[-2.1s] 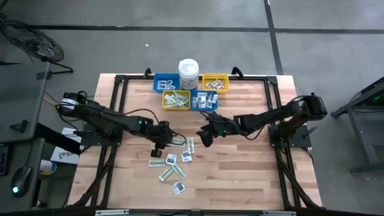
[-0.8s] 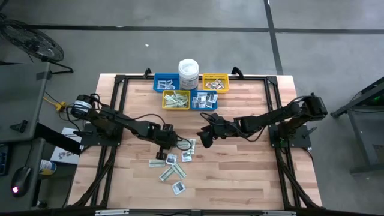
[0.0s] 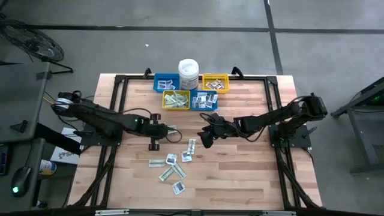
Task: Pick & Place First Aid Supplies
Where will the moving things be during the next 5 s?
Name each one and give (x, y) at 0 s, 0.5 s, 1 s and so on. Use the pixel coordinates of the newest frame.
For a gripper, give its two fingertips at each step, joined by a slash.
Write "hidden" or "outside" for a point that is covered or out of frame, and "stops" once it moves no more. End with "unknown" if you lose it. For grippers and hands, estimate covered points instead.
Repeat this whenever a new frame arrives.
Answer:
robot's left gripper: (163, 133)/(163, 133) (162, 125)/(162, 125) (164, 127)/(164, 128) (164, 125)/(164, 131) (162, 123)/(162, 128) (160, 121)/(163, 125) (159, 122)/(162, 126) (160, 125)/(163, 129) (158, 126)/(162, 130) (159, 128)/(161, 130) (160, 129)/(160, 129)

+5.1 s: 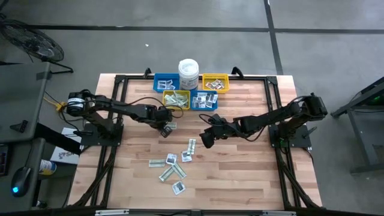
long wrapped bandage: (169, 125) (166, 128) (170, 123) (178, 107) (179, 103) (179, 100) stops
robot's left gripper: (160, 129)/(160, 129) (160, 128)/(160, 128) (164, 121)/(164, 121) (170, 106)/(170, 106) (172, 94)/(172, 94) (174, 96)/(174, 96) (172, 96)/(174, 98) (167, 91)/(170, 95) (160, 95)/(164, 100) (156, 103)/(159, 107) (155, 126)/(158, 131)

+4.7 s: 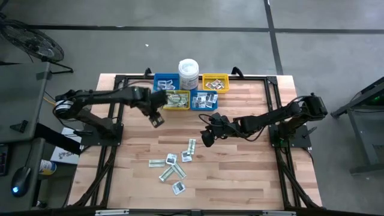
long wrapped bandage: (191, 146) (191, 146) (191, 146) (191, 146) (191, 146) (191, 145) (191, 142) (191, 137) (191, 132) (190, 128) (188, 129)
robot's left gripper: (153, 112)/(157, 116) (158, 133)/(160, 138) (161, 136)/(164, 141) (161, 136)/(163, 141) (161, 136)/(164, 141) (161, 136)/(164, 141) (161, 136)/(163, 141) (163, 136)/(166, 141) (177, 135)/(178, 140) (185, 132)/(186, 138) (185, 131)/(186, 137)
robot's right gripper: (201, 132)/(205, 128) (201, 135)/(205, 131) (198, 141)/(201, 136) (194, 145)/(195, 138) (193, 144)/(195, 137) (193, 145)/(194, 139) (193, 142)/(194, 141) (190, 135)/(190, 135) (191, 123)/(191, 123) (195, 126)/(195, 126) (194, 128)/(194, 128)

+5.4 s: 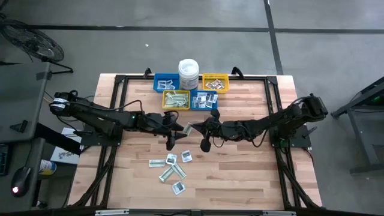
long wrapped bandage: (187, 129) (188, 129) (188, 128) (183, 114) (178, 100) (178, 96) (179, 98) stops
robot's left gripper: (186, 130)/(187, 136) (187, 132)/(187, 132) (186, 132)/(186, 132) (181, 119)/(181, 119) (173, 99)/(173, 99) (171, 92)/(171, 92) (172, 93)/(172, 93) (171, 93)/(171, 93) (171, 90)/(170, 94) (172, 88)/(171, 92) (173, 91)/(173, 95)
robot's right gripper: (192, 126)/(192, 126) (192, 126)/(192, 126) (190, 126)/(192, 122) (193, 115)/(197, 108) (204, 103)/(209, 96) (207, 98)/(211, 92) stops

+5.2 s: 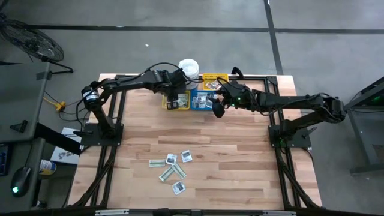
long wrapped bandage: (182, 98) (177, 98) (174, 99) stops
robot's left gripper: (175, 92)/(176, 96) (172, 94)/(175, 95) (173, 97)/(176, 99) (173, 101)/(176, 102) (173, 99)/(177, 101) (172, 96)/(175, 98) (164, 111)/(165, 115) (154, 129)/(154, 133) (151, 140)/(152, 144) stops
robot's right gripper: (209, 99)/(214, 92) (209, 100)/(214, 94) (209, 100)/(214, 94) (209, 100)/(214, 94) (209, 100)/(214, 94) (209, 100)/(213, 94) (209, 104)/(214, 98) (214, 119)/(218, 114) (206, 138)/(210, 132) (192, 154)/(193, 146) (189, 161)/(187, 153)

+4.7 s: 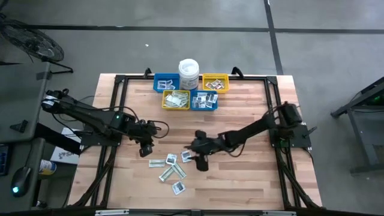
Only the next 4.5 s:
square white wipe packet: (187, 157) (187, 157) (187, 157) (187, 157) (188, 157) (190, 157) (191, 151) (194, 126) (200, 110) (203, 100)
robot's right gripper: (188, 158)/(188, 150) (192, 163)/(189, 155) (192, 163)/(189, 155) (190, 163)/(187, 156) (194, 159)/(192, 153) (195, 156)/(195, 154) (194, 151)/(194, 151) (196, 128)/(196, 128) (204, 108)/(204, 108) (207, 103)/(207, 102)

